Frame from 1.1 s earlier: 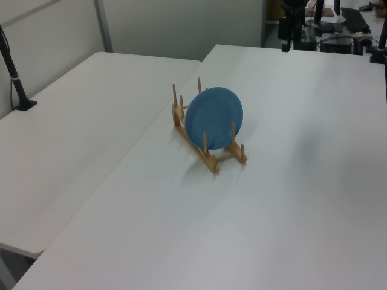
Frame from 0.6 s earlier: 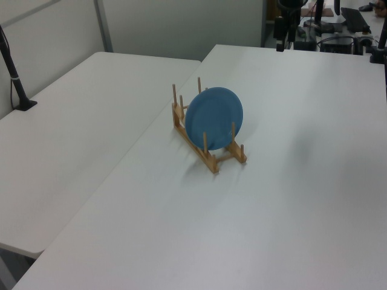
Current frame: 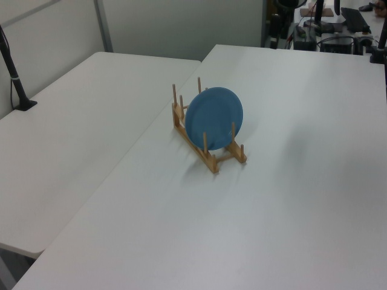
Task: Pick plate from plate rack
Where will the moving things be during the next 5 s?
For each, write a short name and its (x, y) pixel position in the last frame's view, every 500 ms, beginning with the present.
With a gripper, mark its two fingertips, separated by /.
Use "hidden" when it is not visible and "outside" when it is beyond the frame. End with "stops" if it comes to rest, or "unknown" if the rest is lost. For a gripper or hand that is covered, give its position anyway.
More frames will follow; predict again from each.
blue plate: (214, 118) (214, 118) (214, 118) (214, 118) (214, 118) (213, 115) (207, 82) (223, 56) (273, 87) (280, 100) (278, 99)
gripper: (282, 39)/(273, 49) (243, 37)/(239, 54) (222, 58)/(222, 74) (220, 71)/(220, 86) (218, 87)/(219, 96) (217, 87)/(217, 89) (215, 48)/(215, 50) (238, 31)/(237, 32) (288, 72)/(287, 72) (293, 85)/(293, 85) (296, 86)/(290, 90)

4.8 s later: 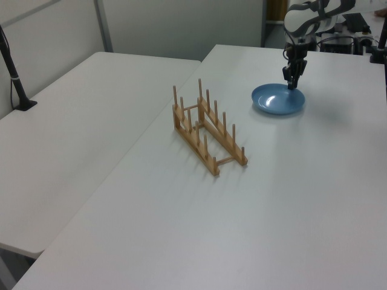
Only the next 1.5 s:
gripper: (294, 88)/(291, 90) (296, 73)/(284, 80) (294, 47)/(285, 58) (293, 47)/(285, 57)

